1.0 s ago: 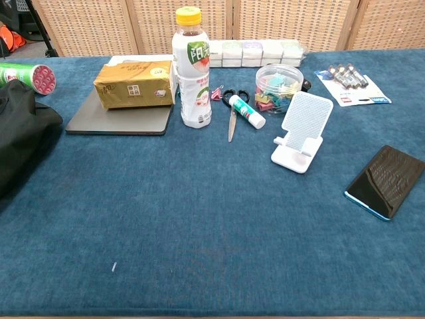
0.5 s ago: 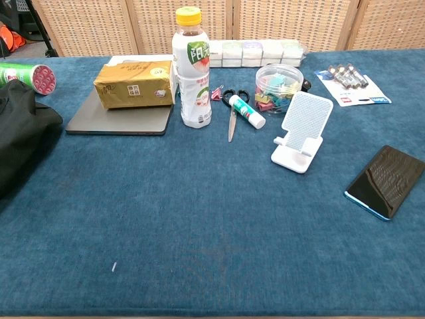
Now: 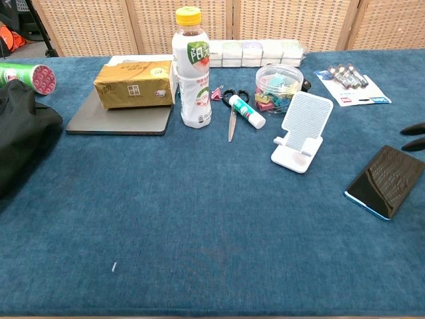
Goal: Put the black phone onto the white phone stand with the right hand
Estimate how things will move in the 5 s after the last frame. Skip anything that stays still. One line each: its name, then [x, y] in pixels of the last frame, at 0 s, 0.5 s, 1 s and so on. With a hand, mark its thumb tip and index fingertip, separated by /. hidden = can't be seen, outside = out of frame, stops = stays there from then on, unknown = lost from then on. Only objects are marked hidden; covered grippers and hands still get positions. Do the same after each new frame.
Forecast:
black phone: [387, 181] [387, 181] [387, 181] [387, 181] [389, 181] [396, 178] [413, 163] [413, 100] [371, 62] [334, 56] [322, 64]
right robot hand: [424, 156]/[422, 116] [424, 163]/[396, 125] [424, 167]/[383, 133] [424, 170]/[371, 140] [424, 172]/[371, 142] [424, 172]/[383, 143] [424, 159]/[399, 125] [424, 91]/[403, 59] [398, 66]/[350, 37] [365, 67]/[312, 35] [352, 70]/[303, 40]

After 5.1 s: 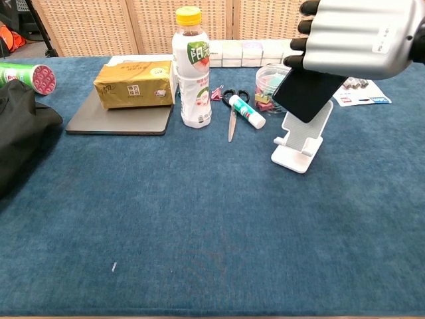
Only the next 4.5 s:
black phone: [320, 66] [317, 72] [318, 89] [314, 102] [315, 95] [312, 99] [309, 102] stops
right robot hand: [350, 70]/[302, 41] [346, 74]/[292, 28] [344, 90]/[282, 55] [341, 102]/[275, 72] [343, 96]/[276, 66] [343, 99]/[271, 65] [346, 95]/[261, 58] [354, 75]/[263, 37] [400, 33]/[359, 3] outside

